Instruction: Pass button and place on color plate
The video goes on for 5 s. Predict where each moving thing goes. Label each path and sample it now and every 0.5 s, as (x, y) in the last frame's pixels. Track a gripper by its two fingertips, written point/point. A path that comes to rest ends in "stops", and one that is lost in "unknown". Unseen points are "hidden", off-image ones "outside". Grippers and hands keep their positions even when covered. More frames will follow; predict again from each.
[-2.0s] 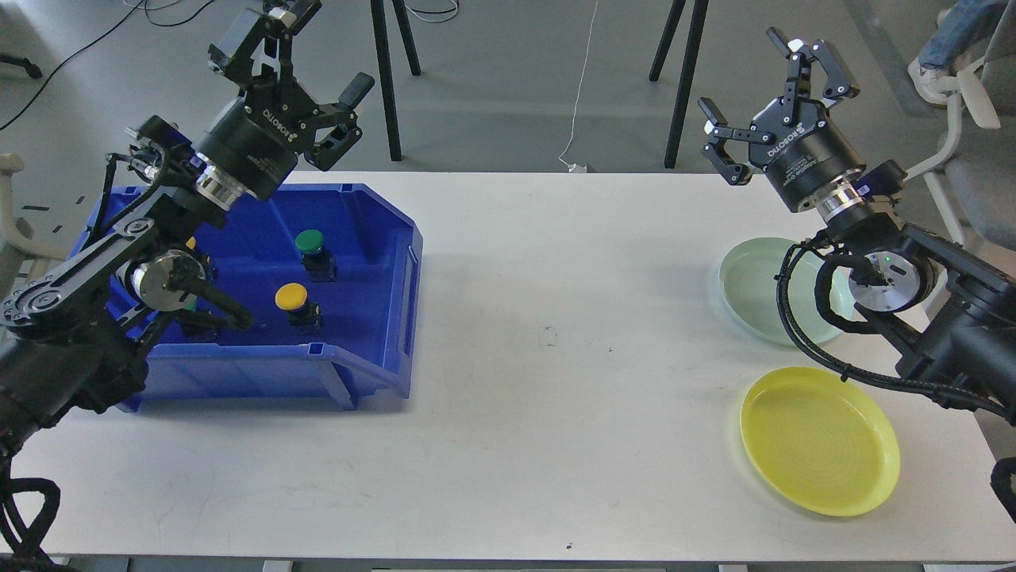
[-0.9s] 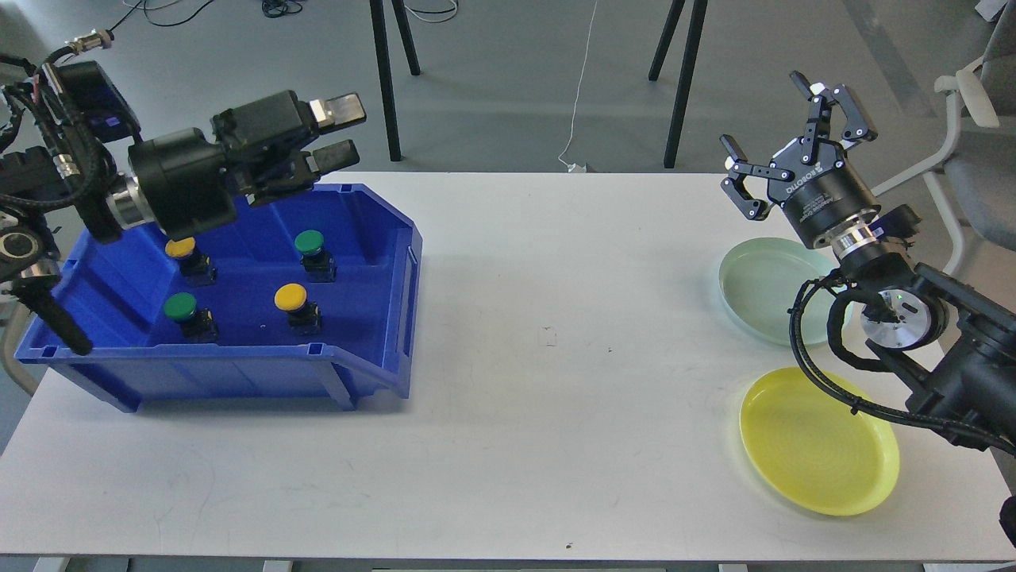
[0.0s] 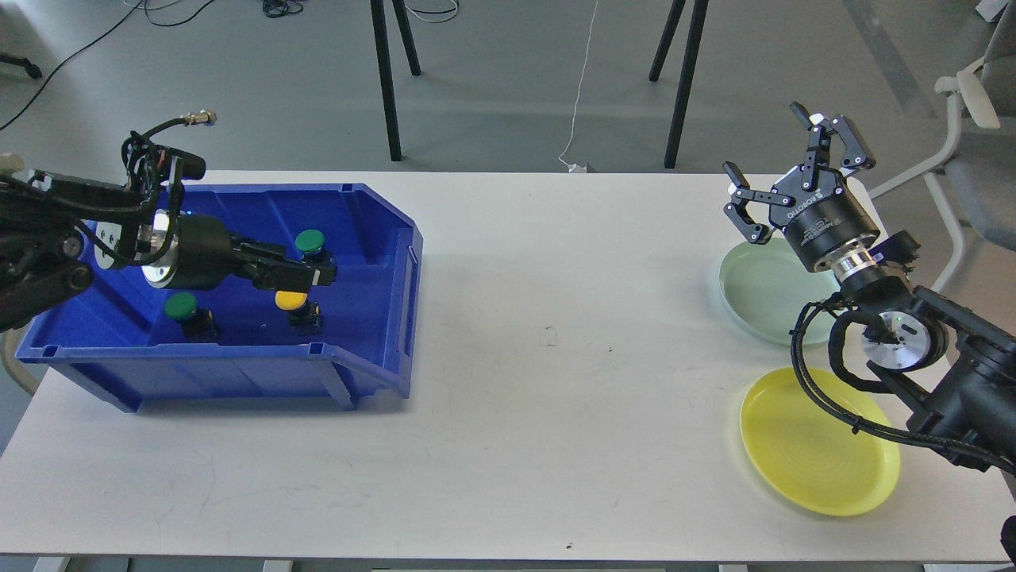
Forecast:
yellow push button: (299, 308) (299, 308) (300, 308) (302, 308) (302, 307) (374, 168) (534, 180) (608, 177) stops
robot's left gripper: (323, 273)/(277, 256) (323, 295)/(278, 280) (331, 297)/(287, 282) (315, 303)/(280, 292) (300, 298)/(298, 298) (358, 148)/(357, 148) (575, 159)/(575, 162) (583, 167)/(583, 169) stops
robot's right gripper: (793, 107)/(731, 160) (793, 116)/(732, 168) (798, 121)/(735, 173) (799, 127)/(737, 178) (805, 130)/(742, 180) (857, 118)/(783, 163) (746, 131)/(689, 192) (678, 141)/(638, 195) (683, 156)/(621, 218) (679, 139)/(612, 203) (667, 139)/(615, 189)

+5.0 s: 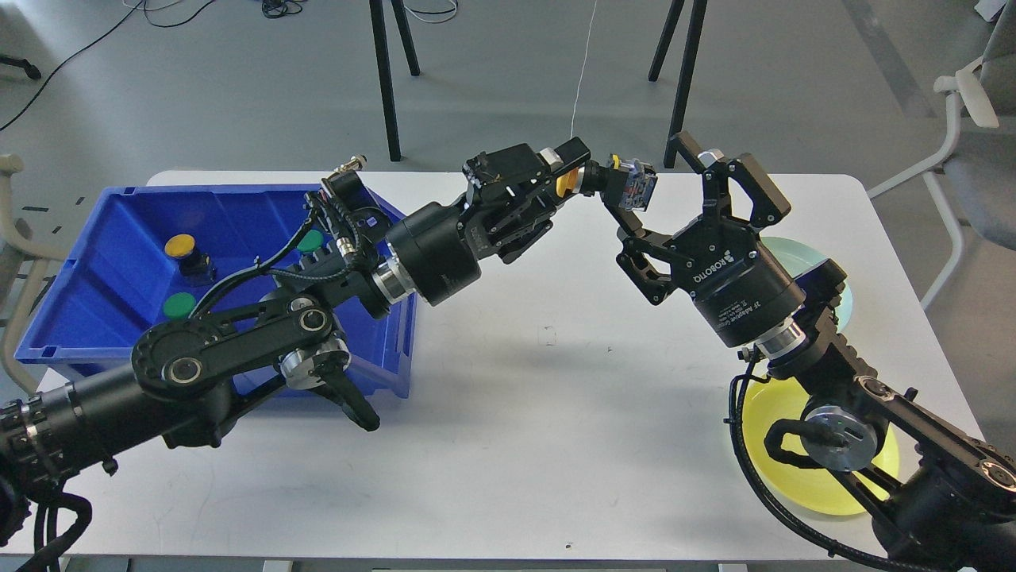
yellow push button: (608, 183) (610, 172) (610, 173) (610, 183) (611, 187) (613, 186) (618, 185) (701, 191) (839, 313) (873, 415) (845, 461)
robot's left gripper: (583, 173)/(583, 176) (584, 173)/(584, 175) (585, 177)/(585, 178) (585, 178)/(585, 179) (586, 180)/(586, 181) (587, 180)/(587, 181) (582, 160)/(582, 201) (571, 144)/(576, 198) stops
robot's right gripper: (664, 140)/(616, 187) (637, 151)/(630, 157) (661, 134)/(616, 178) (676, 138)/(608, 203) (665, 139)/(601, 202) (621, 164)/(620, 165) (622, 165)/(622, 166) (684, 166)/(683, 166) (876, 308)/(876, 308) (875, 391)/(888, 404) (867, 389)/(892, 416)

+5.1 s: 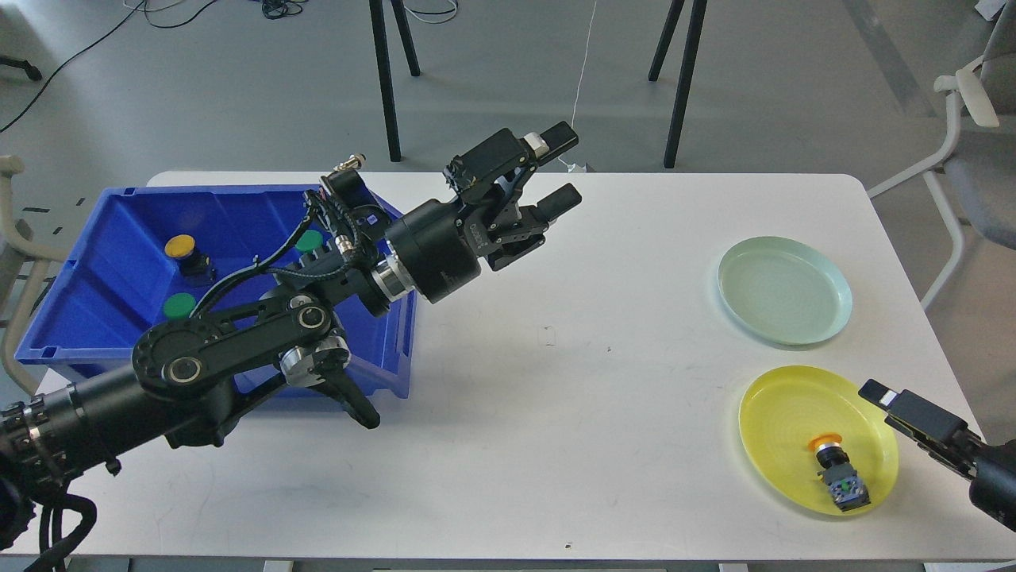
yellow push button: (838, 472) (822, 465) stops
green push button: (192, 318) (192, 318) (192, 318) (192, 318) (192, 318) (194, 318) (197, 299) (244, 227) (473, 132) (574, 218) (584, 239)
robot's left gripper: (570, 147)/(575, 204) (484, 82)/(494, 144) (283, 263)/(240, 259) (225, 283)/(172, 269) (222, 296)/(169, 283) (216, 311)/(168, 299) (197, 309)/(195, 308) (210, 213)/(208, 213) (491, 114)/(491, 117) (556, 210)/(555, 213) (565, 221)/(564, 224)
robot's right gripper: (865, 386)/(890, 414) (885, 229)/(864, 284) (943, 139)/(851, 201) (953, 151)/(863, 210) (954, 152)/(865, 212) (955, 154)/(866, 214) (955, 158)/(867, 217) (966, 153)/(875, 212) (924, 147)/(836, 210) (687, 199)/(633, 277) (613, 200)/(568, 280)

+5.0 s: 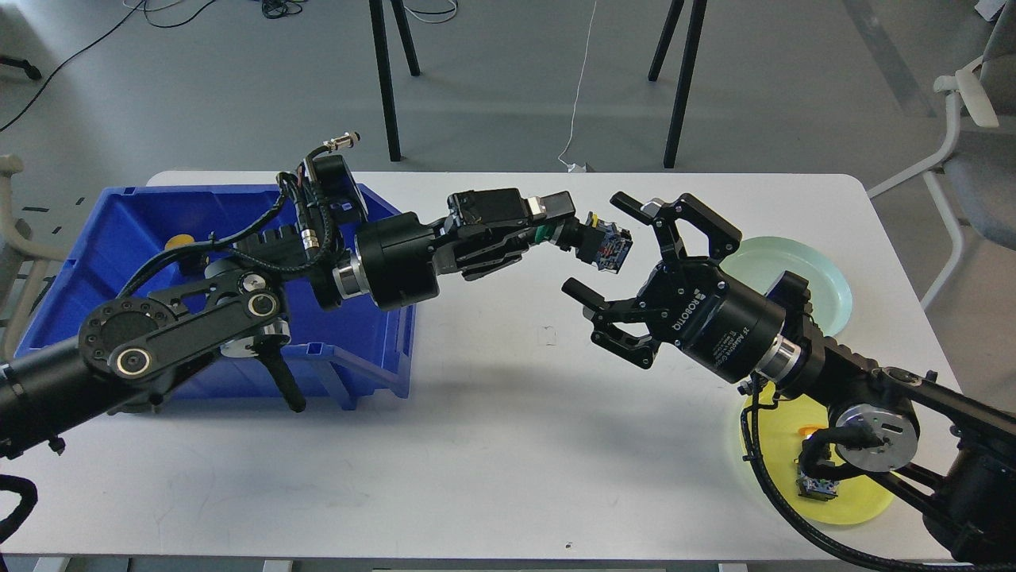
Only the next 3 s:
green push button: (584, 240) (581, 240) (581, 248) (683, 246) (756, 254) (780, 273) (804, 292)
robot's left gripper: (565, 221)/(564, 224) (563, 219)/(562, 222) (557, 205)/(548, 243) stops
robot's right gripper: (612, 200)/(567, 280) (571, 236)/(571, 237) (575, 239)/(574, 239) (668, 238)/(668, 239) (836, 266)/(837, 266) (824, 271)/(834, 285) (822, 256)/(839, 282)

